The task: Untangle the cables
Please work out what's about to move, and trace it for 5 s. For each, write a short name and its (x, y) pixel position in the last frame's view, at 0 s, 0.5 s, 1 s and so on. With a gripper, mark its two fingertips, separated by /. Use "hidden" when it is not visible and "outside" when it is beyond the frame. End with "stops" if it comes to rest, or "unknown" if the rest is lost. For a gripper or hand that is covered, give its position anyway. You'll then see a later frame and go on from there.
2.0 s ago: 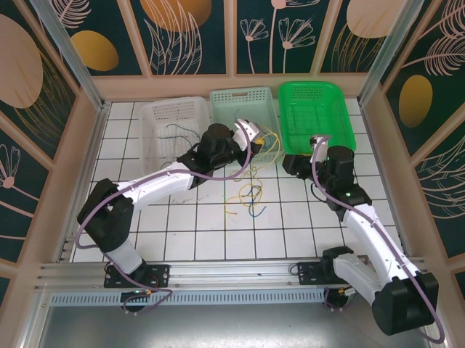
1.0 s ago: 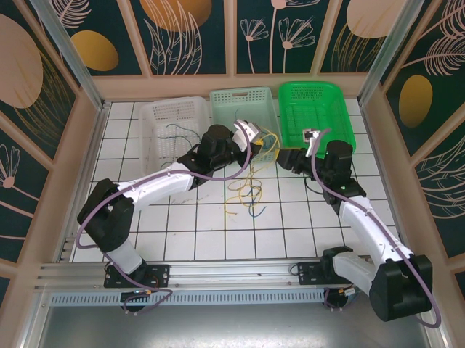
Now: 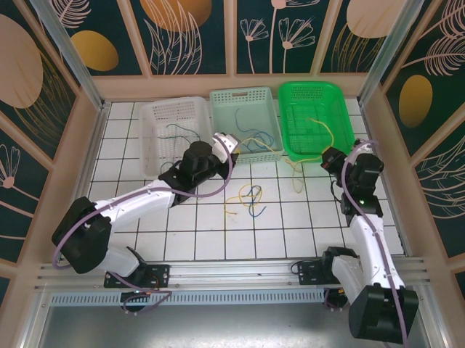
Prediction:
yellow cable: (314, 149) (320, 146) (319, 143) (319, 137) (321, 130) (327, 126) (336, 123) (322, 120) (325, 122) (328, 120) (328, 120)
yellow cable: (278, 158) (279, 165) (281, 168) (285, 170) (282, 175) (278, 173) stops
robot's left gripper: (236, 149)/(236, 149) (233, 167)/(233, 168) (217, 160)/(235, 177) (237, 156)/(253, 173) (259, 157)/(273, 170) (258, 161)/(270, 173) (246, 163)/(260, 176) (245, 163)/(259, 176) (244, 166)/(259, 178) (238, 169)/(252, 182) (238, 169)/(252, 182)
robot's right gripper: (327, 149)/(327, 149) (338, 144)/(338, 144) (337, 137)/(337, 137) (337, 129)/(337, 129) (342, 120)/(342, 120) (357, 114)/(357, 114) (359, 112)/(359, 112) (330, 116)/(336, 121) (317, 99)/(334, 106) (287, 165)/(298, 168) (282, 180)/(292, 183)

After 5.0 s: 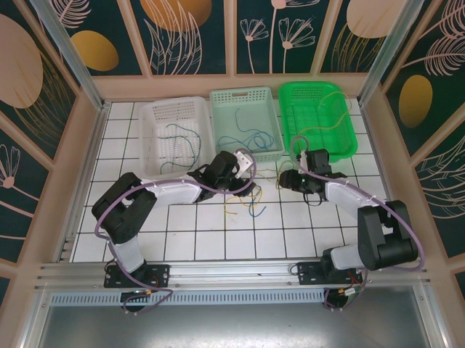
yellow cable: (276, 173) (273, 169) (270, 165) (270, 161) (270, 159) (272, 158) (283, 151) (311, 125) (356, 78) (324, 114) (311, 121)
robot's left gripper: (238, 169)/(252, 182) (238, 169)/(252, 182) (238, 166)/(251, 181) (243, 167)/(254, 185) (242, 167)/(252, 183) (244, 168)/(244, 168) (223, 155)/(224, 155) (230, 144)/(241, 149) (228, 141)/(244, 147) (224, 144)/(240, 150) (220, 149)/(237, 155)
robot's right gripper: (282, 180)/(292, 183) (281, 183)/(284, 184) (284, 173)/(284, 173) (281, 173)/(281, 173) (277, 172)/(278, 172) (291, 165)/(291, 165) (338, 137)/(338, 138) (364, 116)/(364, 116) (383, 98)/(384, 98) (362, 112)/(362, 112) (333, 131)/(334, 132)

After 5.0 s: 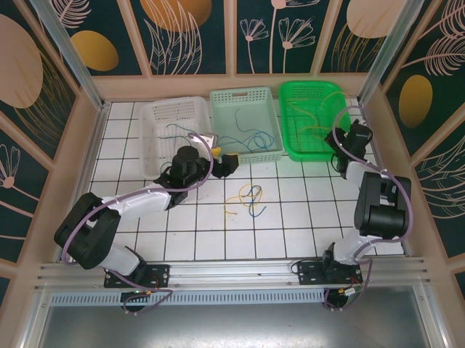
yellow cable: (311, 121) (301, 129) stops
yellow cable: (243, 199) (243, 199) (243, 199) (243, 199) (243, 199) (241, 197) (239, 195) (237, 194) (235, 194) stops
robot's left gripper: (220, 149)/(237, 155) (214, 152)/(232, 157) (218, 162)/(233, 169) (210, 165)/(227, 172) (192, 160)/(214, 165) (190, 160)/(212, 165) (191, 162)/(212, 166) (192, 164)/(214, 168) (189, 162)/(214, 167) (187, 162)/(212, 166) (186, 165)/(211, 170)
robot's right gripper: (334, 131)/(334, 132) (332, 113)/(346, 126) (288, 154)/(301, 159) (251, 199)/(263, 198) (249, 218)/(262, 214) (253, 213)/(255, 212) (260, 208)/(260, 208) (249, 213)/(259, 209) (237, 212)/(248, 207) (246, 211)/(254, 208) (238, 206)/(248, 201)

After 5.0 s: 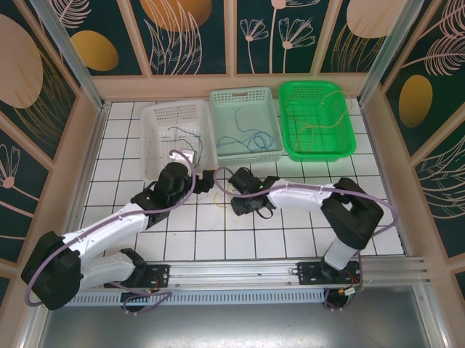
yellow cable: (232, 194) (222, 196) (217, 196) stops
blue cable: hidden hidden (251, 186) (252, 161) (252, 140) (246, 137) (244, 139) (251, 139) (252, 139) (252, 136) (253, 132)
robot's left gripper: (186, 165)/(211, 170) (182, 167)/(208, 171) (183, 168)/(208, 173) (194, 164)/(218, 170) (214, 149)/(234, 160) (228, 140)/(242, 149) (237, 132)/(243, 135) (241, 130)/(241, 130) (230, 127)/(233, 130) (199, 113)/(224, 127) (191, 145)/(216, 154)
robot's right gripper: (238, 206)/(248, 202) (240, 204)/(240, 204) (252, 199)/(252, 199) (263, 167)/(263, 167) (248, 154)/(248, 154) (245, 155)/(245, 155) (242, 158)/(243, 157) (255, 163)/(255, 163) (262, 162)/(262, 162) (260, 137)/(260, 137) (245, 134)/(260, 134)

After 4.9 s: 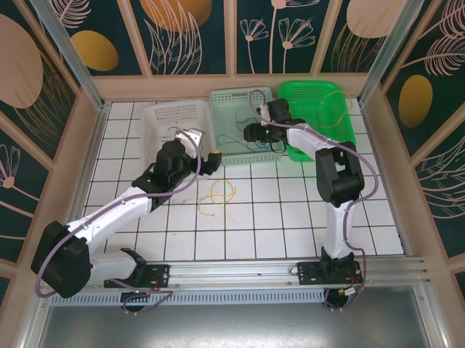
yellow cable: (217, 196) (217, 196) (217, 196) (217, 196) (217, 196) (217, 196) (220, 191) (227, 176) (239, 159) (250, 148) (262, 137)
robot's left gripper: (192, 141)/(217, 151) (188, 160)/(210, 166) (200, 187)/(216, 192) (188, 176)/(209, 180) (185, 180)/(205, 184) (191, 203)/(206, 207) (204, 200)/(204, 200) (214, 179)/(214, 179) (229, 154)/(229, 155) (246, 143)/(247, 144) (251, 133)/(251, 133)
robot's right gripper: (246, 135)/(259, 135) (243, 141)/(259, 139) (250, 159)/(266, 158) (241, 156)/(257, 154) (229, 158)/(243, 155) (236, 161)/(250, 159) (244, 160)/(259, 159) (254, 168)/(269, 167) (252, 176)/(268, 172) (259, 157)/(280, 150) (286, 147)/(296, 155)

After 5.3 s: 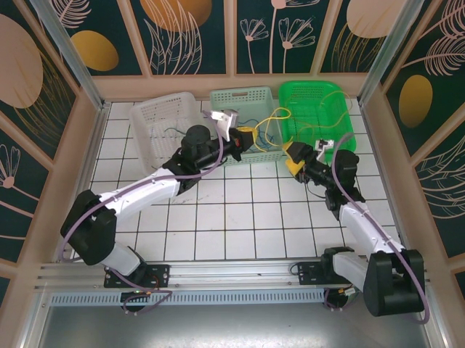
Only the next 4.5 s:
yellow cable: (269, 130) (277, 133) (291, 125) (304, 122) (312, 114) (314, 123) (316, 129) stops
robot's left gripper: (256, 131)/(256, 131) (270, 137)/(270, 137) (269, 133)/(269, 133) (285, 137)/(285, 137) (301, 116)/(301, 116) (293, 122)/(306, 127) (281, 122)/(300, 129) (272, 116)/(293, 125) (262, 126)/(283, 136) (227, 123)/(252, 132)
robot's right gripper: (284, 147)/(286, 160) (282, 136)/(282, 149) (316, 116)/(316, 116) (329, 103)/(329, 104) (328, 95)/(328, 96) (322, 93)/(332, 102) (322, 91)/(335, 100) (304, 93)/(326, 98) (315, 98)/(334, 102) (310, 133)/(332, 138)

